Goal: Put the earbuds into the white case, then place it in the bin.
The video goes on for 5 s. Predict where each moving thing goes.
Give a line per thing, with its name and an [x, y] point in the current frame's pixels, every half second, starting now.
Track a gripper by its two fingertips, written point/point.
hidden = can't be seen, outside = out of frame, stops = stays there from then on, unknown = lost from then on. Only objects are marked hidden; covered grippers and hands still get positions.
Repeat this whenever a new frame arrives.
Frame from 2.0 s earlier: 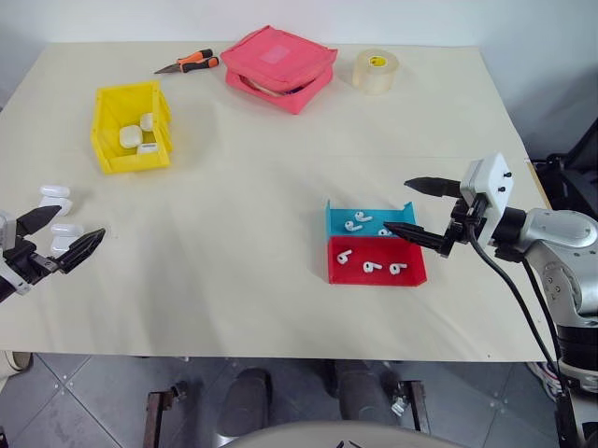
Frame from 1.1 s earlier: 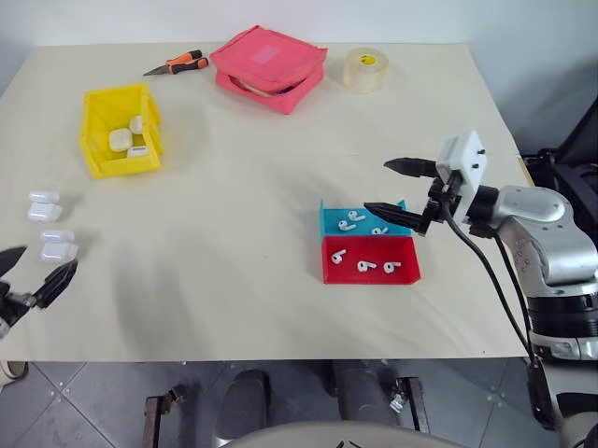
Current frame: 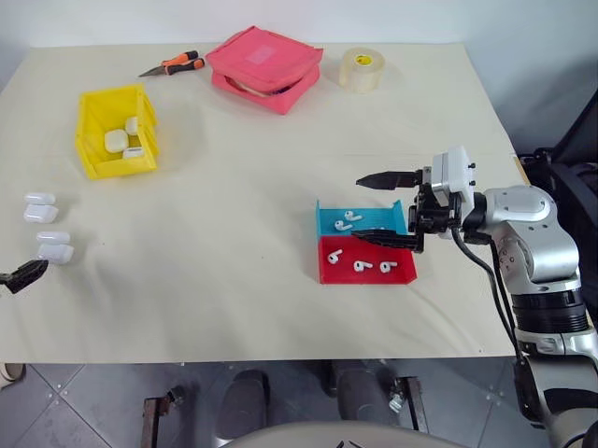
white earbud charging case: [54, 247] [60, 241] [58, 237] [56, 233] [52, 234] [59, 230] [66, 226] [68, 223] [67, 222] [60, 217] [123, 201]
white earbud: [352, 217] [356, 216] [356, 216] [356, 216] [357, 216] [361, 217] [365, 217] [366, 217] [364, 217] stops
left gripper: [0, 246]/[49, 260] [0, 229]/[64, 250] [14, 244]/[73, 254] [24, 235]/[77, 245] [23, 239]/[75, 248] [34, 236]/[83, 244] [46, 229]/[95, 235] [53, 223]/[101, 229] [52, 219]/[100, 224] [47, 219]/[91, 226] [106, 201]/[143, 211]

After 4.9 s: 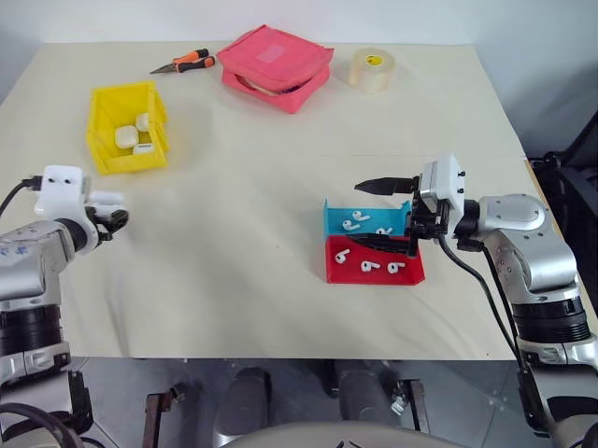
white earbud charging case: [107, 205] [190, 185] [263, 181] [301, 213] [314, 238] [319, 247] [318, 251] [315, 255] [319, 252] [323, 243] [325, 243]
left gripper: [88, 207]/[127, 214] [177, 179]/[208, 202] [254, 170]/[277, 206] [294, 199]/[312, 239] [308, 222]/[323, 262] [314, 230]/[328, 271] [314, 234]/[326, 275] [312, 237]/[323, 278] [316, 231]/[326, 276] [321, 224]/[331, 268] [323, 224]/[332, 267]
right gripper: [354, 187]/[346, 236] [369, 191]/[354, 241] [381, 197]/[360, 246] [384, 216]/[360, 263] [399, 237]/[372, 277] [399, 253]/[381, 288] [395, 257]/[381, 283] [391, 258]/[379, 274] [387, 259]/[377, 274] [385, 259]/[376, 274] [383, 261]/[375, 274]

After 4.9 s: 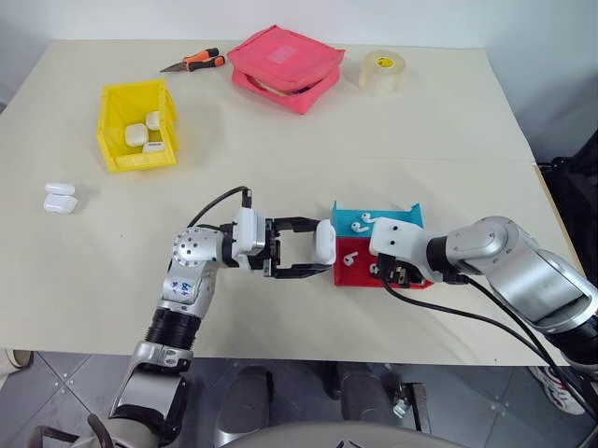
white earbud charging case: [324, 243] [326, 244] [327, 244] [320, 244] [313, 243] [310, 242] [310, 241] [316, 242] [323, 244] [323, 243] [321, 239]
white earbud: [377, 269] [377, 269] [376, 234] [358, 219] [327, 223] [314, 224] [315, 221] [320, 223] [329, 230] stops
left gripper: [322, 224]/[332, 267] [324, 225]/[334, 269] [324, 225]/[335, 269] [316, 225]/[328, 270] [310, 226]/[322, 270] [307, 225]/[321, 269] [306, 224]/[322, 269] [312, 226]/[329, 270] [318, 228]/[335, 272] [319, 226]/[335, 271] [316, 223]/[333, 267]
right gripper: [384, 260]/[376, 274] [378, 264]/[374, 272] [377, 228]/[371, 239] [358, 211]/[351, 224] [326, 213]/[319, 228] [314, 214]/[306, 229] [315, 211]/[306, 226] [320, 212]/[312, 227] [329, 221]/[322, 235] [331, 223]/[325, 238] [331, 217]/[324, 236]

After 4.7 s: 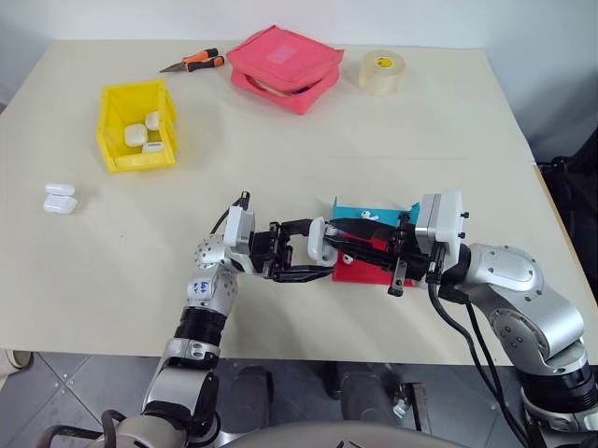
white earbud charging case: [322, 242] [320, 238] [318, 233] [312, 228] [301, 218] [293, 211] [284, 209] [283, 214] stops
white earbud: [330, 231] [327, 227] [325, 223] [318, 219] [306, 210] [299, 203] [288, 199] [287, 205] stops
left gripper: [318, 225]/[334, 270] [315, 221]/[332, 265] [313, 217]/[331, 259] [306, 213]/[324, 253] [293, 205]/[314, 244] [286, 200]/[307, 234] [276, 196]/[298, 231] [275, 202]/[298, 237] stops
right gripper: [329, 221]/[323, 237] [332, 214]/[324, 236] [335, 207]/[324, 234] [372, 201]/[359, 226] [444, 246]/[421, 273] [477, 243]/[441, 281] [411, 205]/[396, 231] [383, 199]/[374, 217] [370, 198]/[362, 215] [367, 199]/[361, 218] [364, 208]/[359, 216]

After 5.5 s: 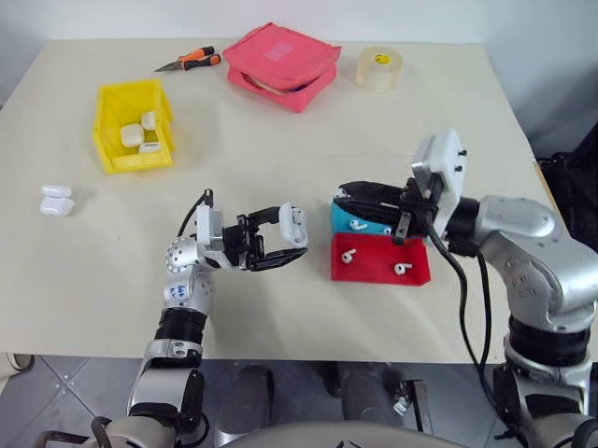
white earbud charging case: [293, 226] [298, 217] [296, 210] [302, 215] [305, 217] [300, 213] [293, 215] [294, 216] stops
white earbud: [299, 217] [303, 206] [304, 200] [309, 205] [312, 207] [306, 204] [300, 205] [300, 206] [301, 207] [302, 209] [303, 212]
white earbud: [340, 194] [302, 216] [300, 212] [305, 220] [315, 224] [311, 221] [301, 221] [302, 223] stops
left gripper: [287, 213]/[307, 249] [292, 204]/[313, 242] [291, 199]/[312, 236] [296, 204]/[317, 242] [299, 205]/[318, 242] [293, 203]/[314, 238] [287, 203]/[307, 239] [288, 203]/[308, 240] [289, 203]/[309, 240] [289, 203]/[309, 240] [294, 203]/[308, 239]
right gripper: [340, 187]/[334, 200] [302, 207]/[293, 222] [300, 203]/[292, 217] [306, 210]/[298, 225] [315, 216]/[307, 231] [312, 213]/[305, 227] [300, 213]/[294, 228] [299, 214]/[291, 245] [308, 211]/[296, 244] [325, 200]/[311, 232] [346, 195]/[335, 213]

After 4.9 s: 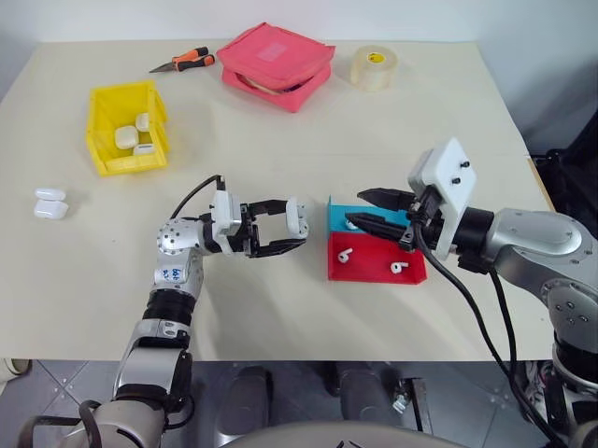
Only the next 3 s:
white earbud charging case: [297, 218] [305, 211] [286, 177] [222, 147] [143, 124] [119, 126] [123, 134]
left gripper: [292, 205]/[306, 241] [301, 194]/[314, 233] [279, 160]/[299, 198] [211, 138]/[238, 166] [129, 119]/[163, 132] [116, 110]/[159, 126] [151, 132]/[192, 158]
right gripper: [357, 194]/[345, 215] [302, 198]/[297, 206] [329, 188]/[326, 192] [365, 178]/[349, 219] [376, 171]/[357, 220] [380, 170]/[360, 218] [381, 174]/[363, 221]

